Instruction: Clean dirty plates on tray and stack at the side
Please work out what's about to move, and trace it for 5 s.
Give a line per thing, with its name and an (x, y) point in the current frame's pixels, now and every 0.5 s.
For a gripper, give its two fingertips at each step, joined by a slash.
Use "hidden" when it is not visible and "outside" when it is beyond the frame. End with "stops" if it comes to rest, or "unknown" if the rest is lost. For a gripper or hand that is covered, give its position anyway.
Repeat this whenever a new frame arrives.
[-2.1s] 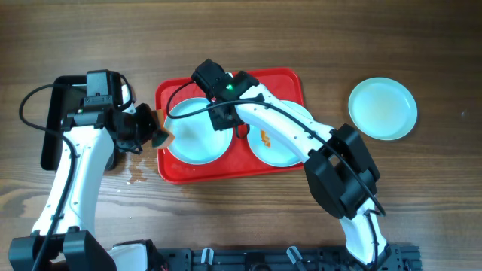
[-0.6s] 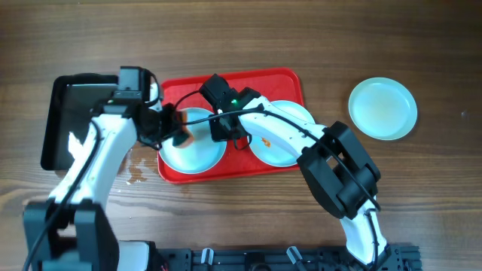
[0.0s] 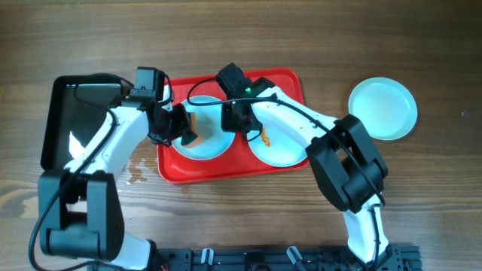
light blue plate: (203, 128) (201, 125) (195, 125) (195, 126) (198, 127) (199, 127) (199, 126) (219, 98) (238, 70) (248, 48) (233, 49)
orange and green sponge: (191, 130) (186, 134) (176, 133) (174, 123) (177, 112) (203, 130) (179, 135) (176, 132) (173, 129) stops
robot's left gripper: (186, 128)/(186, 128) (183, 133)/(183, 133) (163, 130)/(163, 130) (153, 118)/(153, 118) (173, 104)/(173, 104) (199, 126)/(199, 126) (168, 131)/(168, 131) (175, 109)/(175, 109) (171, 121)/(171, 121) (164, 120)/(164, 120) (164, 121)/(164, 121)
robot's right gripper: (235, 127)/(235, 127) (234, 127)/(235, 127) (227, 131)/(227, 131) (231, 131)/(231, 131) (232, 131)/(233, 131) (233, 131)/(233, 131) (231, 132)/(231, 132) (234, 128)/(234, 128) (266, 66)/(266, 66) (274, 39)/(274, 39) (258, 31)/(258, 31)

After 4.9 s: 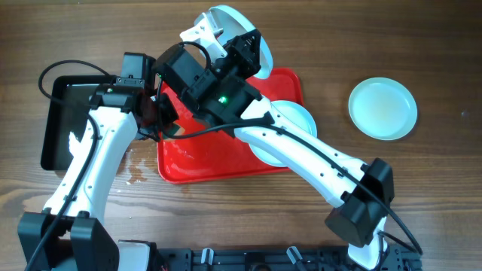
light blue plate: (236, 42) (224, 68) (225, 90) (225, 111) (240, 86) (255, 60) (278, 43) (337, 64) (383, 83) (384, 93) (385, 104)
robot's left gripper: (164, 121)/(164, 121) (166, 120)/(166, 120) (172, 118)/(172, 118) (172, 118)/(172, 118) (174, 121)/(174, 121) stops
robot's right gripper: (258, 31)/(258, 31) (249, 62)/(250, 62) (248, 93)/(248, 93) (258, 90)/(259, 90) (283, 34)/(283, 34) (287, 31)/(287, 30) (289, 35)/(289, 35) (379, 57)/(379, 57) (417, 106)/(417, 107) (412, 118)/(412, 118) (412, 120)/(417, 125)

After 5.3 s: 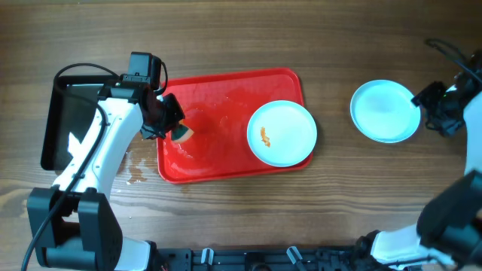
light blue plate: (282, 133) (282, 133) (282, 133) (282, 133) (257, 127) (234, 124) (228, 126) (225, 126) (223, 129) (221, 132) (221, 133)
orange and green sponge: (180, 129) (181, 129) (181, 129) (182, 129) (194, 123) (209, 119) (220, 124) (232, 132) (225, 125) (215, 115) (232, 126)
robot's left gripper: (174, 123)/(174, 123) (175, 122)/(175, 122) (176, 122)/(176, 122) (176, 122)/(176, 122) (180, 117)/(180, 117) (206, 116)/(206, 116) (214, 119)/(214, 119) (233, 129)/(233, 129) (200, 127)/(200, 127) (200, 112)/(200, 112) (230, 118)/(230, 118)
robot's right gripper: (419, 102)/(436, 121) (350, 90)/(366, 101) (312, 118)/(325, 120) (312, 127)/(316, 127) (302, 126)/(302, 126) (266, 127)/(266, 127) (259, 130)/(259, 130) (258, 131)/(258, 132) (255, 134)/(256, 134) stops

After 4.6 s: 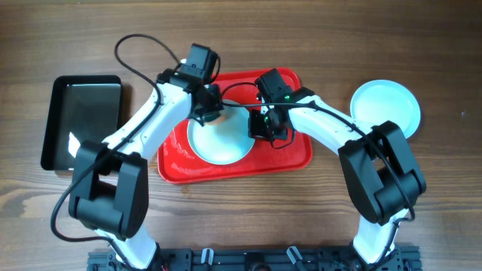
light blue plate: (221, 132) (221, 134) (220, 135) (233, 120) (255, 75) (255, 68) (255, 61) (246, 77) (231, 108) (221, 126) (219, 123)
orange and green sponge: (212, 113) (226, 126) (195, 130) (170, 117) (179, 118) (183, 120) (186, 121) (192, 123) (201, 125) (204, 128) (200, 132)
robot's left gripper: (211, 104)/(211, 104) (228, 119)/(228, 119) (187, 131)/(187, 131) (151, 103)/(151, 103) (176, 111)/(176, 111) (182, 113)/(183, 113) (183, 113)/(183, 113) (184, 112)/(184, 112) (194, 103)/(194, 103) (205, 124)/(205, 124) (191, 124)/(191, 124)
robot's right gripper: (254, 136)/(255, 136) (255, 137)/(255, 137) (250, 139)/(250, 139) (267, 131)/(267, 131) (300, 52)/(300, 52) (291, 39)/(291, 39) (286, 36)/(287, 36) (274, 72)/(274, 72) (259, 121)/(259, 121) (253, 123)/(254, 123) (252, 123)/(253, 123)

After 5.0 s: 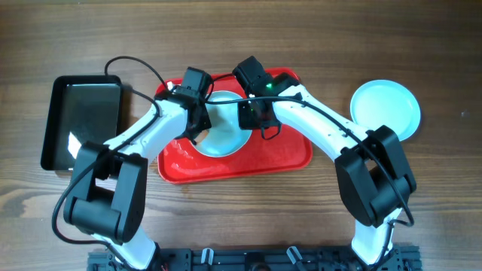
light blue plate: (219, 123) (228, 103) (237, 83) (251, 61) (261, 59) (266, 64) (270, 70) (358, 77) (391, 98) (385, 110) (385, 110)
orange and green sponge: (200, 132) (169, 128) (139, 124) (119, 121) (126, 123) (129, 124) (129, 124) (130, 124) (130, 125) (114, 122) (98, 127)
robot's left gripper: (191, 124)/(191, 124) (181, 100)/(181, 100) (123, 86)/(123, 86) (104, 114)/(104, 114) (115, 115)/(115, 115) (115, 115)/(115, 115) (115, 116)/(116, 116) (116, 116)/(116, 116) (116, 117)/(116, 117) (108, 109)/(108, 109) (79, 126)/(80, 124)
robot's right gripper: (252, 123)/(253, 123) (251, 124)/(251, 124) (261, 119)/(261, 119) (287, 54)/(287, 54) (277, 48)/(277, 48) (273, 58)/(273, 58) (290, 74)/(290, 74) (429, 79)/(429, 79) (422, 113)/(430, 122) (370, 94)/(386, 113) (299, 102)/(318, 113)

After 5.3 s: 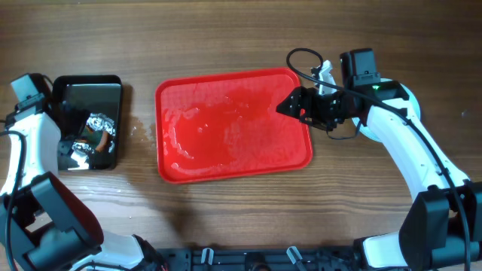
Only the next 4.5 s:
robot's left gripper: (67, 145)/(80, 119) (84, 134)/(92, 105) (100, 153)/(108, 115) (100, 153)/(109, 115) (100, 153)/(109, 115) (101, 153)/(109, 115) (101, 153)/(109, 115) (101, 153)/(109, 115) (101, 153)/(109, 115) (99, 153)/(118, 120)
robot's right gripper: (278, 109)/(300, 119) (293, 119)/(319, 125) (332, 171)/(371, 172) (334, 171)/(373, 174) (336, 144)/(377, 138) (334, 141)/(373, 133) (357, 136)/(395, 138) (355, 138)/(398, 137) stops

